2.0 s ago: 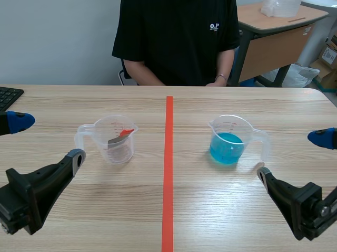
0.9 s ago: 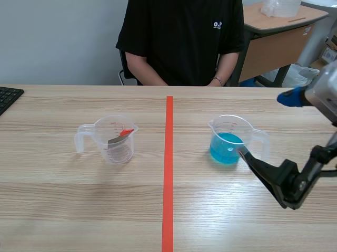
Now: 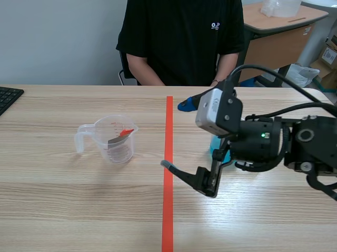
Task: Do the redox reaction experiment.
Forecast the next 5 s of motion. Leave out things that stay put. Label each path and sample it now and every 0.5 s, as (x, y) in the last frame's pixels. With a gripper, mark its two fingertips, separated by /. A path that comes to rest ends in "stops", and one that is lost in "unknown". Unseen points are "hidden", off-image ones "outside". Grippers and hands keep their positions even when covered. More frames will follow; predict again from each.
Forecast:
metal plate with red clip: (119, 144) (119, 143) (118, 142) (117, 138) (110, 120) (104, 103) (146, 73) (182, 58) (210, 65) (238, 72) (250, 75)
robot's right gripper: (166, 160)/(181, 109) (114, 152)/(128, 99) (117, 138)/(124, 109) (120, 124)/(120, 123) (105, 110)/(106, 109) (98, 58)/(99, 57) (130, 1)/outside outside outside (274, 14)/(275, 13) (274, 14)/(275, 13)

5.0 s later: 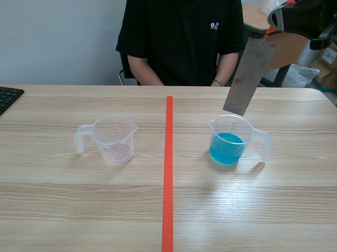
robot's left gripper: outside (2, 161)/(2, 161) (95, 139)/(95, 139) (159, 125)/(159, 125) (192, 116)/(192, 116) (210, 111)/(210, 111) (216, 100)/(216, 100) (213, 104)/(213, 104) (213, 104)/(213, 104) (211, 106)/(211, 106) (161, 125)/(161, 125)

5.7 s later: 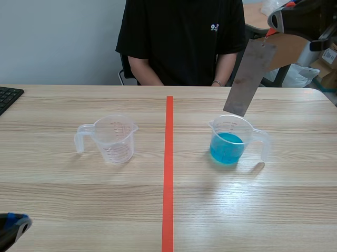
metal plate with red clip: (250, 77) (251, 77) (249, 87) (243, 101) (234, 121) (231, 124) (231, 124) (231, 124) (232, 124) (235, 106) (246, 87)
robot's left gripper: (25, 219)/(25, 219) outside outside stops
robot's right gripper: (274, 16)/(275, 15) (275, 17)/(276, 16) (271, 38)/(272, 37) (260, 55)/(261, 54) (244, 87)/(245, 87) (240, 88)/(240, 87) (240, 88)/(240, 87) (240, 88)/(240, 87) (240, 87)/(241, 86) (245, 63)/(245, 62) (267, 33)/(268, 32)

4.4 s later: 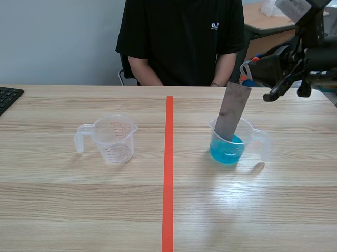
metal plate with red clip: (232, 110) (244, 91) (248, 77) stops
robot's left gripper: outside outside outside outside outside (50, 179)/(50, 179) (135, 129)/(135, 129) (165, 116)/(165, 116) (191, 110)/(191, 110) (203, 115)/(203, 115) (211, 106)/(211, 106)
robot's right gripper: (244, 67)/(244, 67) (261, 40)/(262, 39) (273, 10)/(274, 9) stops

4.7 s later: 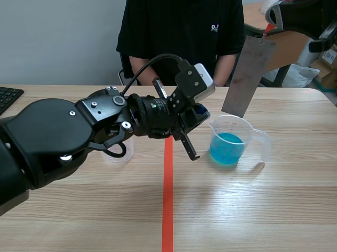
metal plate with red clip: (249, 76) (249, 76) (249, 76) (249, 76) (249, 76) (249, 75) (249, 75) (249, 75) (249, 80) (245, 94) (240, 111)
robot's left gripper: (206, 113)/(206, 113) (212, 103)/(212, 103) (214, 106)/(214, 106) (214, 106)/(214, 106) (214, 106)/(214, 106) (159, 133)/(159, 133) (49, 172)/(49, 172) outside outside stops
robot's right gripper: (273, 10)/(274, 9) (273, 10)/(274, 9) (273, 10)/(274, 9) (273, 10)/(274, 9) (273, 10)/(274, 9) (273, 10)/(274, 9) (273, 10)/(274, 9) (273, 9)/(274, 8) (276, 12)/(277, 11) (265, 42)/(266, 41) (249, 76)/(249, 76)

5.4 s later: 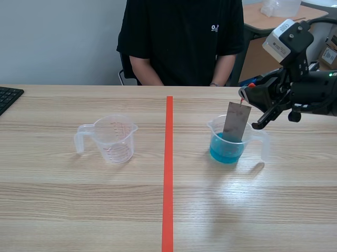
metal plate with red clip: (235, 125) (235, 125) (235, 125) (235, 125) (237, 117) (240, 106) (244, 93) (249, 80) (251, 73) stops
robot's left gripper: outside outside outside outside outside outside outside outside outside outside (8, 177)/(8, 177)
robot's right gripper: (241, 92)/(242, 91) (241, 91)/(242, 91) (241, 91)/(242, 91) (241, 92)/(242, 91) (247, 83)/(248, 82) (255, 55)/(256, 54) (268, 24)/(269, 23) (275, 8)/(277, 7) stops

